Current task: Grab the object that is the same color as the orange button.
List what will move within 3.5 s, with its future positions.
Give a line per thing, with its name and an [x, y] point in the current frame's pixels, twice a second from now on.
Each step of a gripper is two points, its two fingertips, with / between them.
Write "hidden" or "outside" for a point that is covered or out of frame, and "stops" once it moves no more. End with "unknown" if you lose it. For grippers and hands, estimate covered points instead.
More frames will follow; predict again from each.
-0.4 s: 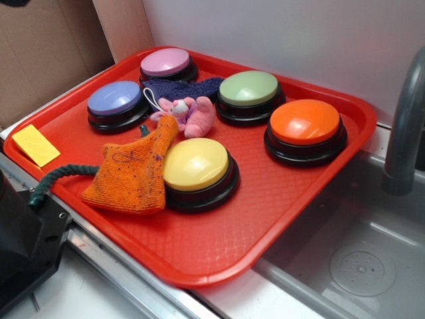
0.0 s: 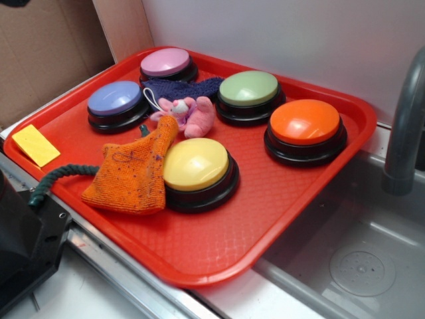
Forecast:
orange knitted cloth: [133, 173] [133, 173] [133, 173] [133, 173] [133, 175] [133, 175] [134, 171] [144, 158]
robot's right gripper: outside/[20, 10] [27, 34]/[67, 47] [87, 94]/[135, 111] [129, 154]/[176, 176] [143, 192]/[189, 219] [132, 192]/[170, 213] [139, 199]/[155, 207] [151, 169]/[164, 174]

